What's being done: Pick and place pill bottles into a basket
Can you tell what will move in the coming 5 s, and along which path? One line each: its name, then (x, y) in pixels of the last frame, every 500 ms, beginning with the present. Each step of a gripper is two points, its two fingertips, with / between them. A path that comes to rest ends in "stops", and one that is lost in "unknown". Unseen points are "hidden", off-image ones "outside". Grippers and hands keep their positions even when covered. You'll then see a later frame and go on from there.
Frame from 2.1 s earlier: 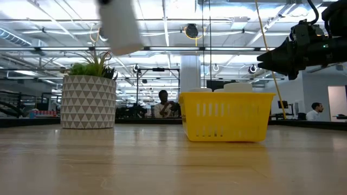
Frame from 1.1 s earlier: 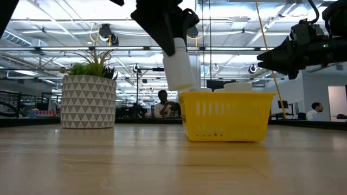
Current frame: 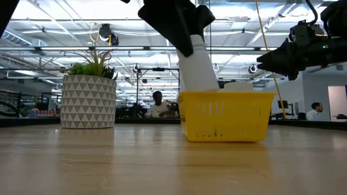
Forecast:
white pill bottle: (197, 68) (192, 93) (188, 103) (192, 109) stops
yellow plastic basket: (226, 116) (221, 116) (213, 116) stops
white pill bottle: (239, 111) (235, 111) (229, 111) stops
robot's left gripper: (204, 58)/(192, 54) (202, 82)/(190, 80) (195, 94)/(184, 91) (205, 91)/(187, 85) outside outside outside (93, 23)/(81, 8) (90, 40)/(80, 27) (91, 45)/(80, 33) (92, 60)/(82, 49)
robot's right gripper: (260, 63)/(261, 67) (260, 63)/(261, 67) (260, 63)/(261, 67) (260, 63)/(261, 67) (260, 63)/(261, 67) (260, 64)/(261, 68) (259, 59)/(260, 64) (284, 11)/(273, 20) (294, 9)/(280, 18) (303, 6)/(286, 16) outside

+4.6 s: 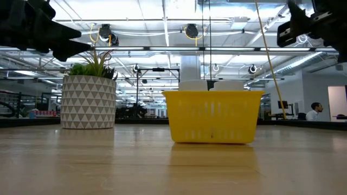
robot's left gripper: (91, 46)/(81, 34) (92, 56)/(81, 44) (92, 56)/(80, 44) (91, 61)/(79, 49) stops
robot's right gripper: (309, 1)/(290, 12) outside (288, 9)/(274, 18) (287, 14)/(274, 25) (287, 20)/(276, 28) (282, 25)/(273, 33) stops

